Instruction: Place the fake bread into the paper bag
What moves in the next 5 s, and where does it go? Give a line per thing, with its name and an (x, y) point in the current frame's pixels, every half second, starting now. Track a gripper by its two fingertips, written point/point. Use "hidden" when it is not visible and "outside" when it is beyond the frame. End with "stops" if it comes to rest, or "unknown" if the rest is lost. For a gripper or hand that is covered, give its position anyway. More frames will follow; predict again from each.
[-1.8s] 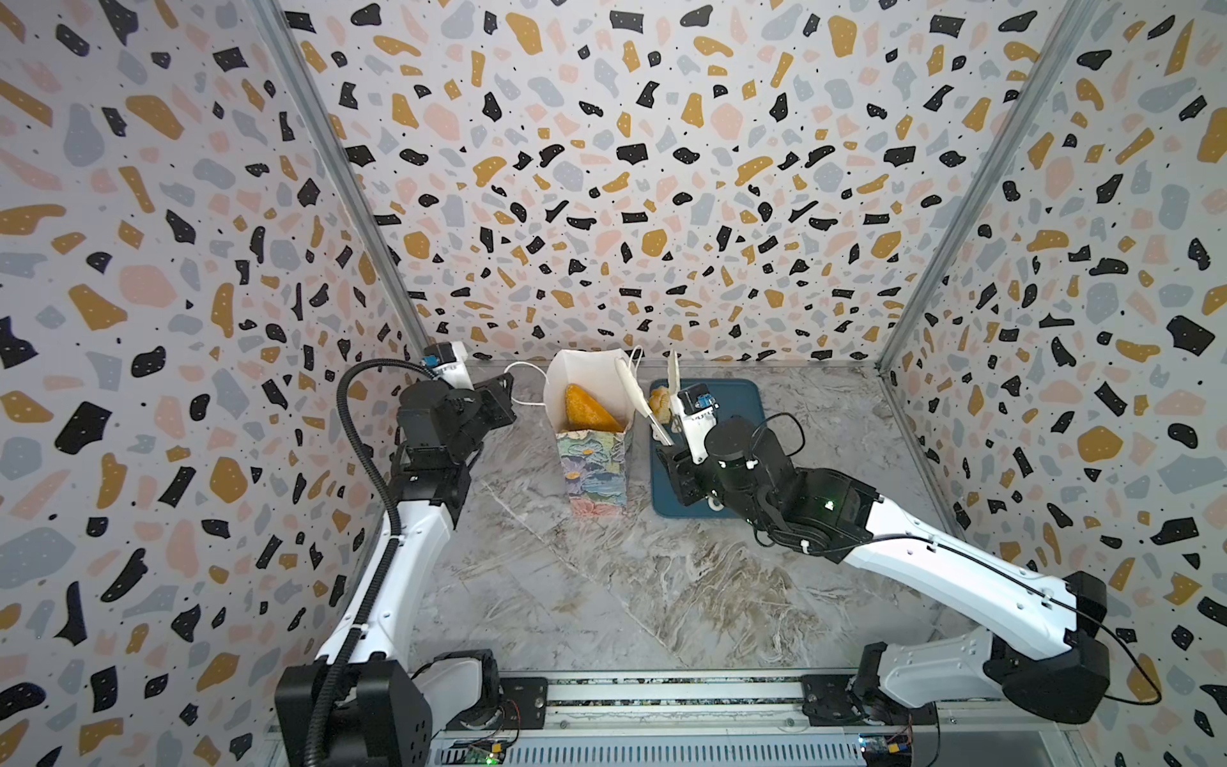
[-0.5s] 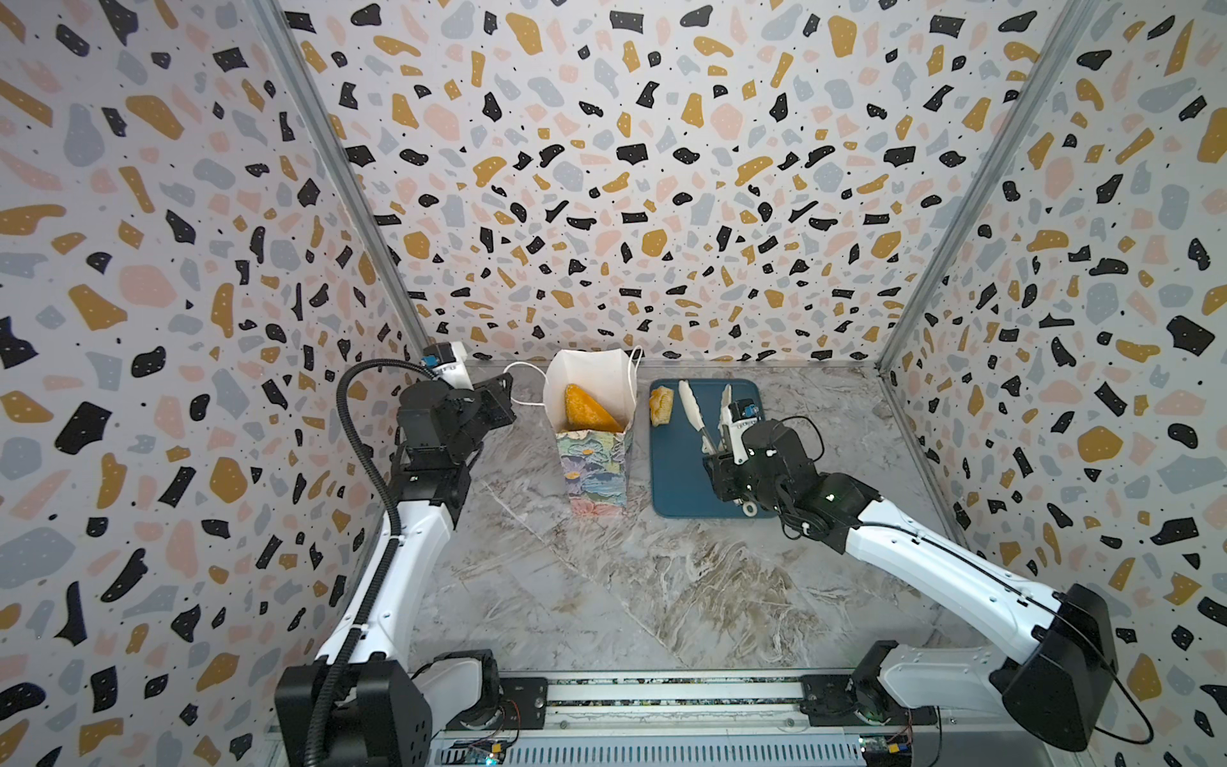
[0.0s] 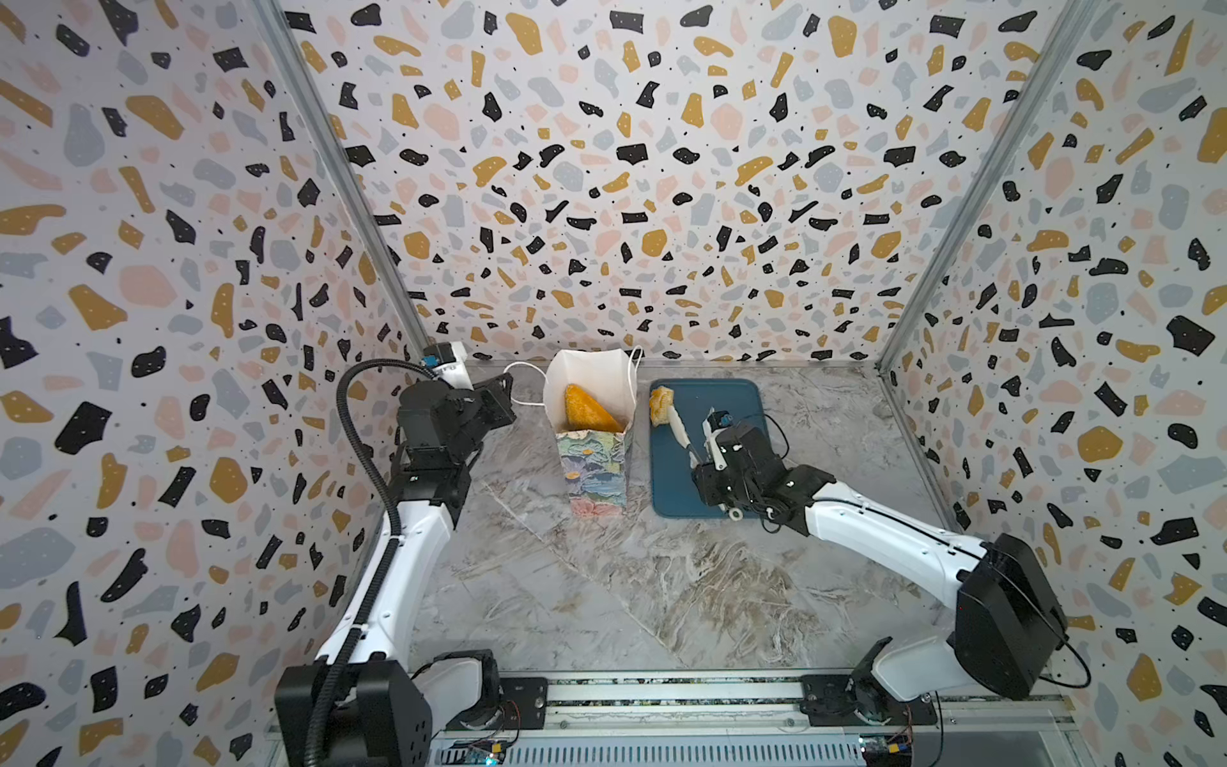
small golden fake bread: (661, 405) (661, 405) (661, 405) (663, 405) (665, 405) (669, 407) (676, 412) (690, 418) (700, 408) (702, 395) (702, 390)
white-tipped metal tongs: (706, 454) (690, 454) (683, 441) (681, 435) (681, 435) (683, 440) (689, 450) (702, 462) (711, 454) (715, 447) (715, 444)
right gripper: (696, 470)/(725, 462) (683, 466)/(707, 458) (674, 452)/(698, 446) (672, 447)/(693, 441) (673, 447)/(690, 441) (675, 452)/(693, 446) (682, 461)/(699, 456) (694, 472)/(713, 468) (704, 468)/(725, 464) stops

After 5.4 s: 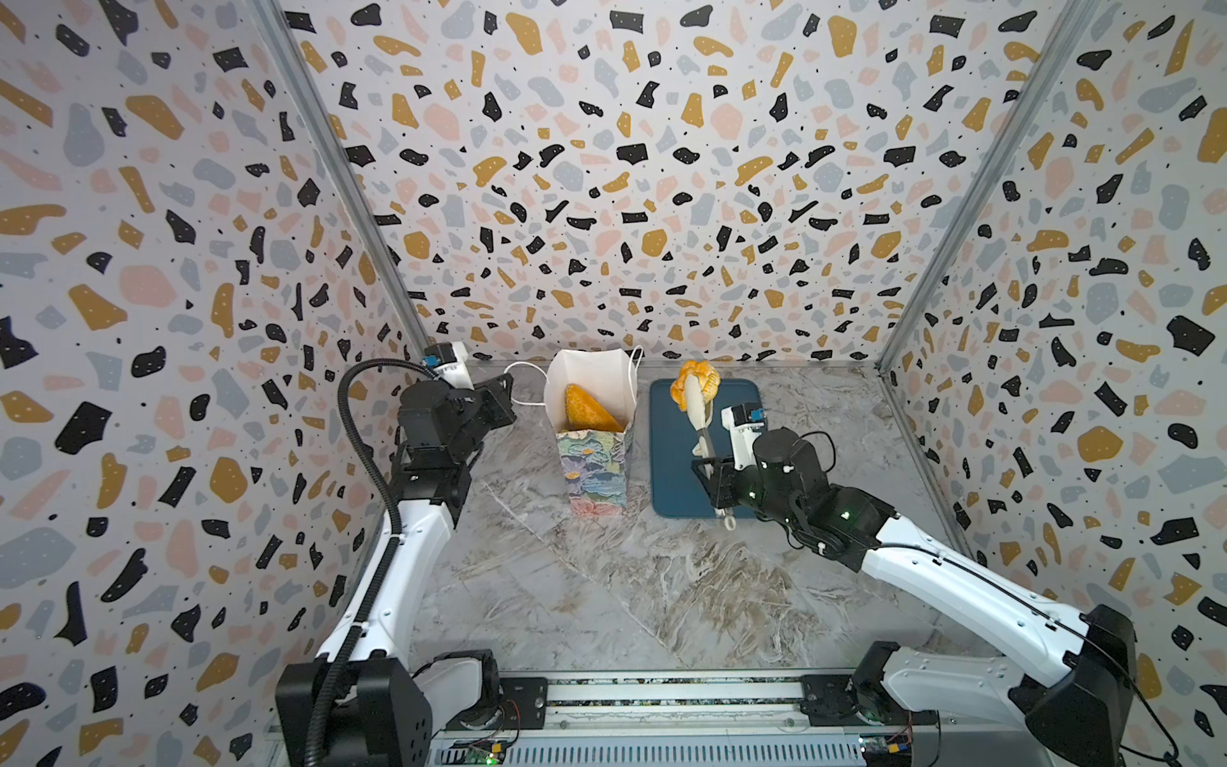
small golden fake bread: (694, 383) (671, 360) (648, 337) (602, 355) (591, 372) (601, 395) (612, 415) stops
white-tipped metal tongs: (707, 443) (687, 428) (667, 412) (629, 420) (617, 435) (624, 438) (632, 437) (663, 425) (717, 416) (763, 417) (794, 422)
left gripper: (510, 376)/(512, 382) (510, 376)/(512, 382) (510, 376)/(512, 382) (510, 376)/(512, 382) (510, 376)/(512, 382) (510, 376)/(512, 382) (510, 376)/(512, 382) (508, 374)/(515, 377) (490, 370)/(512, 365) (465, 400)/(497, 391) (449, 443)/(484, 435)
right gripper: (700, 466)/(725, 462) (680, 453)/(706, 448) (660, 439)/(686, 433) (623, 447)/(650, 439) (613, 454)/(638, 447) (617, 458)/(644, 447) (623, 458)/(652, 445) (653, 452)/(686, 440) (704, 441)/(739, 433) (749, 439)/(784, 433) (778, 441)/(814, 436)

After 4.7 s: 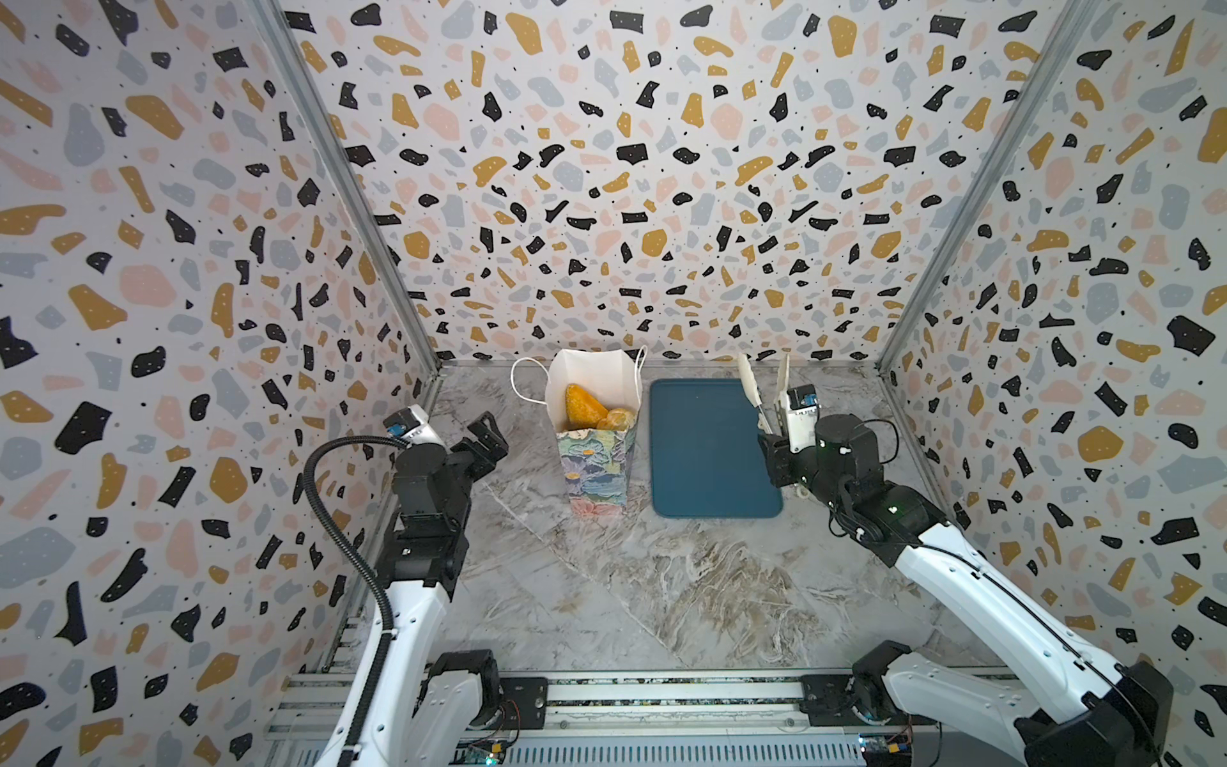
white-tipped metal tongs: (776, 420) (805, 424) (813, 434) (820, 444) (823, 453) (819, 458) stops
left gripper: (456, 422)/(489, 412) (445, 456)/(481, 451) (439, 462)/(477, 456) (433, 468)/(472, 461) (429, 477)/(470, 469) (427, 484)/(469, 475) (428, 480)/(471, 471) (439, 476)/(484, 470) (446, 471)/(492, 465) (451, 471)/(496, 466) (458, 476)/(504, 472)
right gripper: (763, 441)/(798, 435) (788, 441)/(824, 437) (796, 448)/(830, 445) (804, 456)/(836, 453) (808, 462)/(839, 460) (801, 461)/(839, 459) (801, 458)/(845, 456) (814, 463)/(858, 461) (827, 471)/(873, 471) (834, 478)/(882, 478) (834, 474)/(882, 476)

